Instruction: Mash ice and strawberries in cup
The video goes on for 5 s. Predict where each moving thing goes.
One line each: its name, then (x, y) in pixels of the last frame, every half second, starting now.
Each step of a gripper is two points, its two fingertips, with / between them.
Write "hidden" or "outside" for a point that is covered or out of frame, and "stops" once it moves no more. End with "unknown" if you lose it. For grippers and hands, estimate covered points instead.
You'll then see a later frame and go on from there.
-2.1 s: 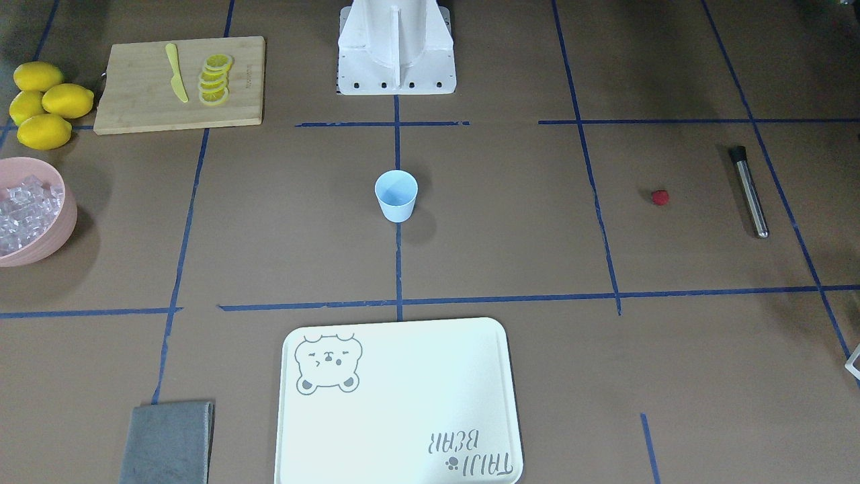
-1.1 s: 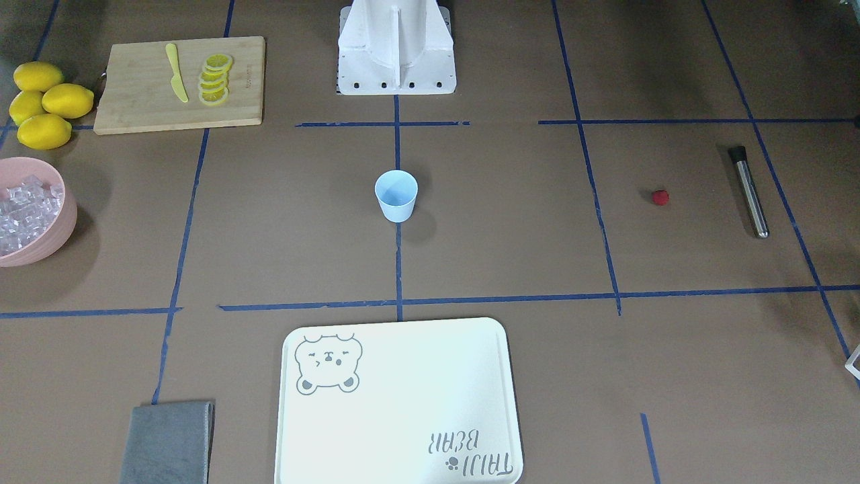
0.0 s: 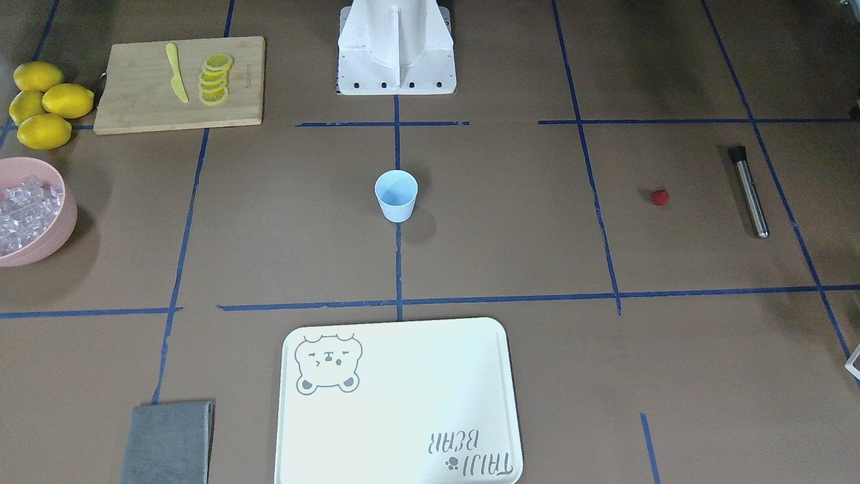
clear ice cube: (35, 200) (35, 200) (35, 200) (35, 200) (35, 200) (35, 200) (36, 199) (47, 189) (57, 180) (177, 170) (272, 167)
robot's right gripper: outside outside (15, 192)/outside (29, 197)/outside (33, 201)/outside (32, 206)/outside (29, 206)/(9, 199) (28, 203)/(15, 199) (55, 187)/(41, 185) (177, 179)/(165, 177) (324, 168)/(311, 166)

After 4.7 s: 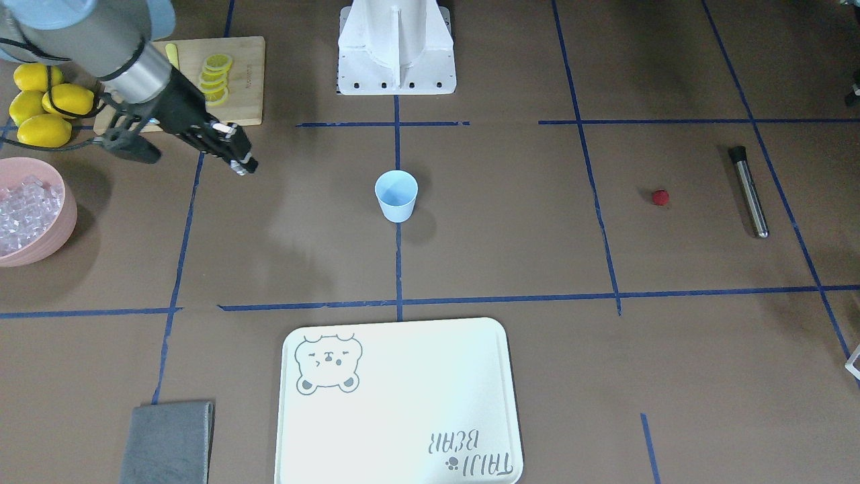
clear ice cube: (242, 165) (301, 169) (361, 172) (392, 178) (393, 188) (395, 197) stops
robot's right gripper: (252, 171)/(240, 169) (369, 173)/(356, 170) (399, 177)/(386, 173) (401, 181)/(388, 177) (412, 183)/(380, 173) (360, 181)/(320, 169) (199, 196)/(165, 184) (41, 189)/outside outside outside (13, 194)/outside

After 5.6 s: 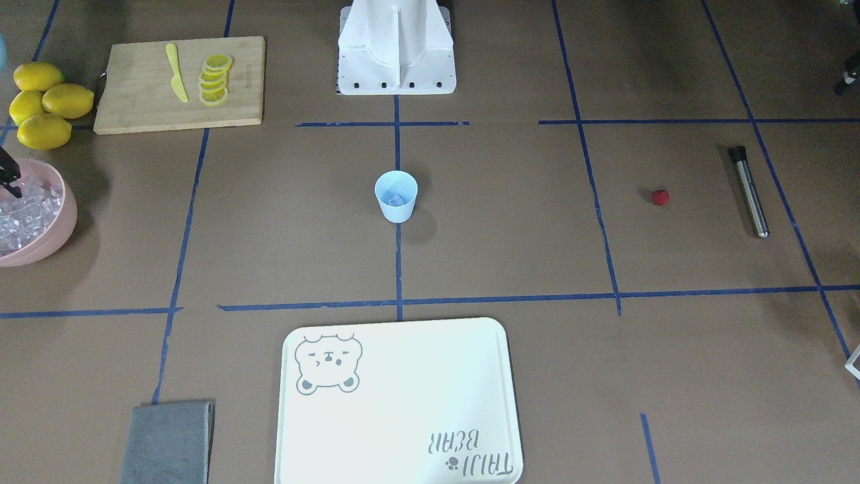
clear ice cube: (5, 204) (5, 204) (5, 204) hidden hidden hidden (159, 159) (253, 162) (349, 170) (388, 197) (396, 203)
robot's right gripper: (11, 199)/outside (5, 206)/outside (1, 209)/outside outside outside (15, 166)/(0, 170) (143, 156)/(130, 160) (300, 158)/(288, 159) (388, 173)/(377, 172) (401, 177)/(385, 176) (404, 179)/(371, 175)

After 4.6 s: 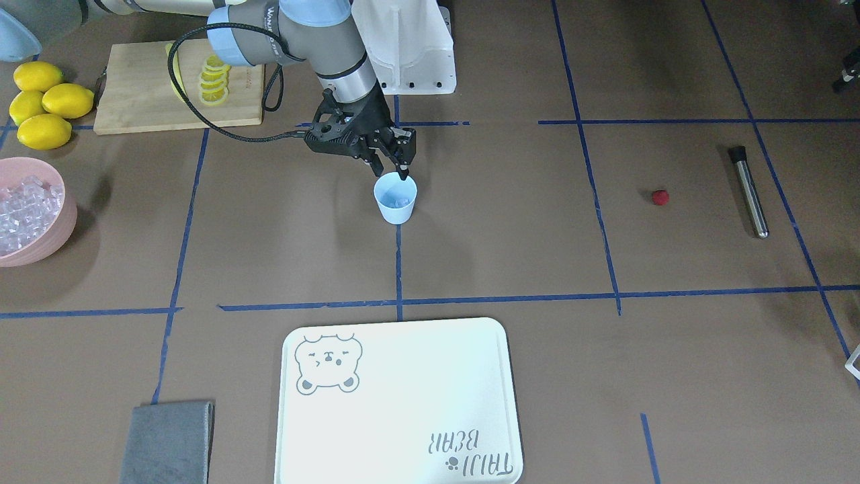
clear ice cube: (23, 218) (23, 218) (23, 218) (23, 218) (23, 218) (23, 218) (23, 218) (23, 218) (23, 218) (23, 218) (56, 210)
robot's right gripper: (402, 179)/(384, 177) (392, 179)/(359, 175) (278, 154)/(231, 156) (140, 150)/(78, 158) (23, 163)/outside (11, 186)/outside (13, 203)/outside (19, 215)/outside (23, 218)/outside (25, 219)/outside (16, 224)/outside

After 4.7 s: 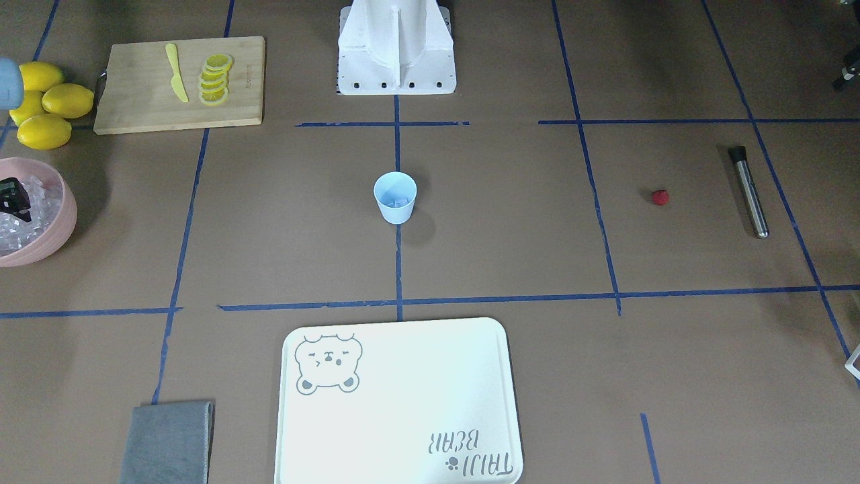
clear ice cube: (23, 218) (88, 202) (153, 187) (219, 172) (315, 172) (389, 176) (392, 186) (394, 195) stops
robot's left gripper: outside/(835, 91) outside/(835, 90) outside/(835, 90) outside/(835, 91) outside/(835, 91) outside/(835, 91) outside/(835, 90) outside/(829, 92) (827, 119)/(784, 109) (756, 151)/(711, 143) (703, 180)/(660, 178)
robot's right gripper: (24, 220)/outside (15, 222)/(1, 227) (61, 199)/(47, 203) (216, 173)/(204, 175) (362, 169)/(351, 169) (398, 177)/(387, 175) (403, 178)/(383, 176) (394, 169)/(347, 164) (298, 154)/(248, 152) (183, 148)/(129, 149) (73, 136)/(14, 141)

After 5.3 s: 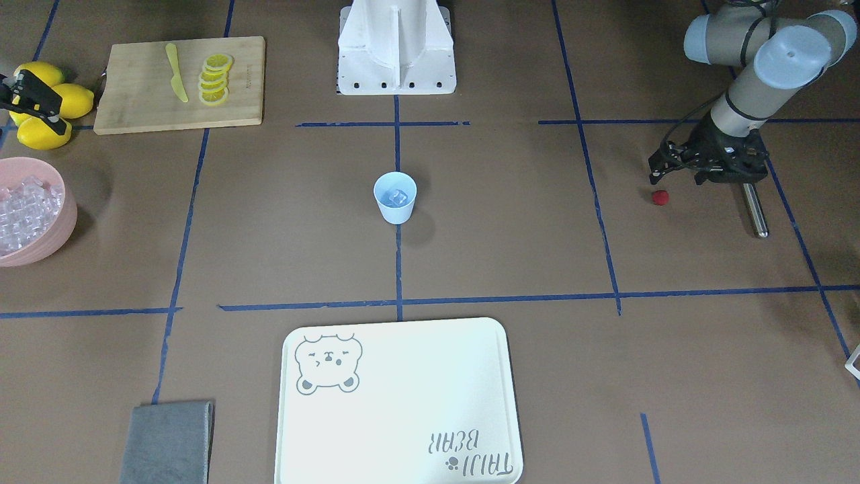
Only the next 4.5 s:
red strawberry: (660, 198) (660, 198) (660, 198) (660, 198) (644, 194) (628, 191) (517, 174) (432, 167) (414, 181) (395, 196)
robot's left gripper: (683, 188)/(641, 189) (672, 193)/(631, 194) (675, 197)/(634, 198) (678, 200)/(639, 202) (662, 202)/(647, 203) (623, 195)/(609, 194) (507, 177)/(493, 176) (426, 169)/(411, 167) (410, 176)/(395, 174) (400, 182)/(385, 179)
robot's right gripper: (43, 131)/outside (36, 131)/outside (32, 131)/outside (32, 132)/outside (32, 133)/outside (32, 133)/outside (26, 133)/outside (17, 136)/outside stops

